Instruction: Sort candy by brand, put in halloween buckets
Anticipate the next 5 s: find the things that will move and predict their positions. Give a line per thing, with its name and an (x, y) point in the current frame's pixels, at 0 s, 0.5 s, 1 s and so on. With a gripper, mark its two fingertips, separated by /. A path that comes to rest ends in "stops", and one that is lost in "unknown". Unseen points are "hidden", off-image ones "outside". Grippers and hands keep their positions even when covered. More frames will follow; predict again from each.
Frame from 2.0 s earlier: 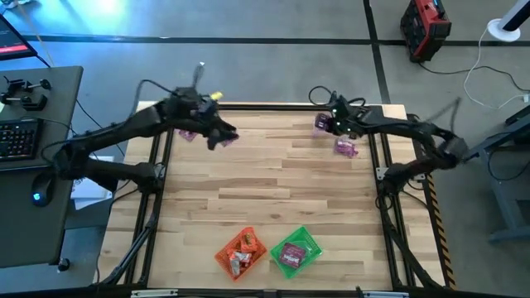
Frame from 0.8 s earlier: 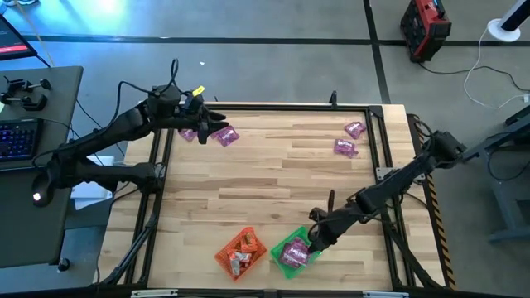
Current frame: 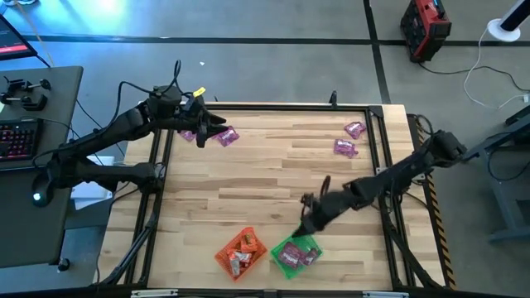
purple candy packet: (345, 147) hidden hidden (345, 147) (344, 147) (344, 146) (335, 150) (303, 186) (304, 254) (298, 254) (296, 252)
robot's right gripper: (293, 237)/(297, 236) (314, 172)/(321, 172) (343, 153)/(352, 156) (345, 145)/(353, 149) (350, 149)/(358, 152) (349, 151)/(354, 154) (346, 143)/(346, 143) (311, 176)/(311, 176) (305, 251)/(305, 251) (303, 252)/(305, 250) (289, 232)/(292, 224)

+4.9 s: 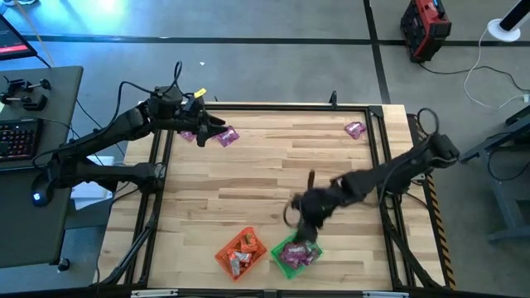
robot's left gripper: (225, 123)/(227, 129) (217, 135)/(224, 139) (219, 126)/(225, 129) (217, 129)/(224, 132) (216, 131)/(223, 133) (218, 133)/(223, 135) (220, 134)/(220, 134) (220, 120)/(220, 120) (227, 124)/(233, 128) (228, 125)/(235, 131) (229, 128)/(234, 132)
robot's right gripper: (294, 243)/(297, 236) (273, 182)/(276, 174) (282, 197)/(285, 188) (281, 197)/(286, 187) (281, 197)/(286, 187) (281, 195)/(286, 185) (281, 195)/(286, 185) (296, 167)/(301, 158) (292, 175)/(297, 166) stops

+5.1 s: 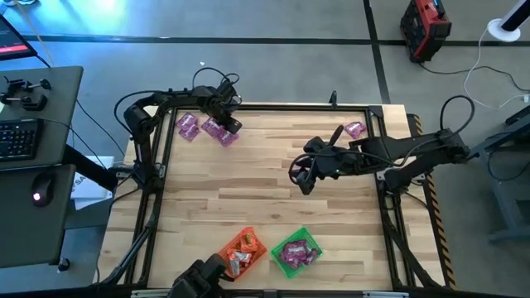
purple candy packet: (226, 136) (224, 132) (239, 147) (265, 194) (291, 249) (294, 250) stops
robot's left gripper: (229, 129)/(233, 131) (229, 124)/(229, 124) (235, 122)/(235, 122) (273, 192)/(273, 192) (296, 238)/(296, 238) (301, 244)/(302, 249) (264, 180)/(267, 188) (218, 180)/(220, 181) (233, 166)/(233, 167) (231, 152)/(231, 152) (230, 148)/(230, 148)
robot's right gripper: (290, 172)/(297, 164) (290, 172)/(297, 164) (294, 162)/(301, 155) (315, 149)/(321, 140) (317, 157)/(322, 147) (317, 160)/(321, 149) (317, 157)/(324, 147) (326, 140)/(337, 138) (350, 131)/(350, 131) (357, 127)/(357, 127) (357, 131)/(357, 131)

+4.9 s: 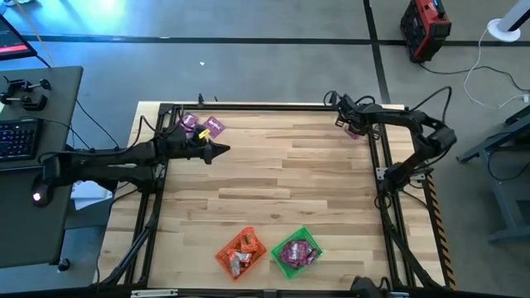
purple candy packet: (354, 130) (342, 135) (315, 162) (307, 204) (307, 205) (307, 206) (307, 207) (308, 207) hidden (307, 238) (301, 249)
robot's left gripper: (230, 148)/(230, 148) (230, 149)/(230, 149) (230, 149)/(230, 149) (231, 151)/(231, 151) (237, 160)/(237, 160) stops
robot's right gripper: (358, 129)/(358, 129) (345, 136)/(345, 136) (319, 163)/(319, 163) (305, 201)/(305, 201) (316, 204)/(316, 204) (315, 209)/(324, 202) (313, 211)/(319, 202) (316, 206)/(319, 201) (320, 197)/(320, 197) (306, 235)/(306, 235) (313, 259)/(313, 259)

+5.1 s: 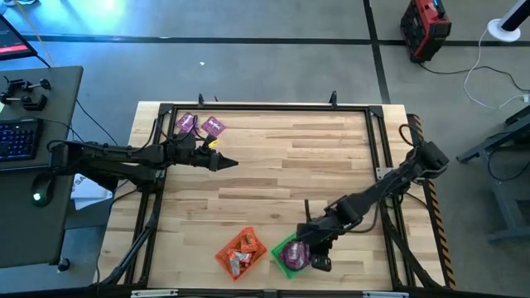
purple candy packet: (213, 127) (213, 127) hidden (213, 127) (213, 127) (213, 127) (215, 129) (218, 132) (223, 153) (229, 178) (232, 188)
robot's left gripper: (238, 164)/(238, 164) (238, 163)/(238, 163) (238, 134)/(238, 134) (208, 116)/(212, 119) (203, 120)/(210, 125) (209, 120)/(209, 120) (214, 124)/(214, 124) (216, 128)/(216, 128) (221, 160)/(221, 160) (226, 197)/(226, 197) (230, 175)/(232, 177)
robot's right gripper: (311, 259)/(311, 259) (307, 260)/(307, 249) (309, 228)/(310, 213) (338, 202)/(343, 195) (316, 214)/(316, 214) (314, 212)/(314, 212) (313, 206)/(313, 206) stops

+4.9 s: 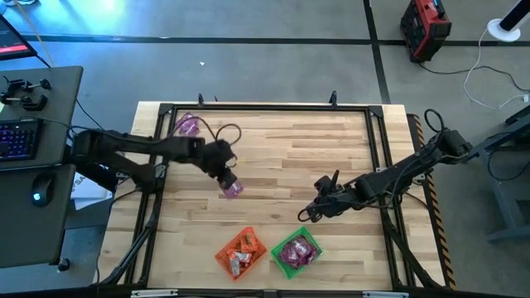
purple candy packet: (232, 188) (231, 187) (230, 186) (232, 190) (234, 188) (238, 185) (270, 224) (290, 249) (293, 250) stops
robot's left gripper: (231, 178)/(232, 179) (226, 169)/(232, 174) (228, 174)/(234, 179) (229, 176)/(229, 177) (231, 167)/(231, 167) (246, 184)/(246, 184) (271, 226)/(271, 226) (298, 249)/(298, 249) (294, 250)/(295, 254) (252, 183)/(258, 189) (207, 146)/(214, 149)
robot's right gripper: (310, 205)/(310, 205) (310, 210)/(310, 210) (309, 211)/(309, 211) (310, 210)/(310, 210) (311, 207)/(311, 207) (312, 185)/(312, 185) (315, 183)/(315, 183) (315, 183)/(315, 183) (315, 183)/(315, 183) (315, 179)/(315, 179) (302, 170)/(302, 170)

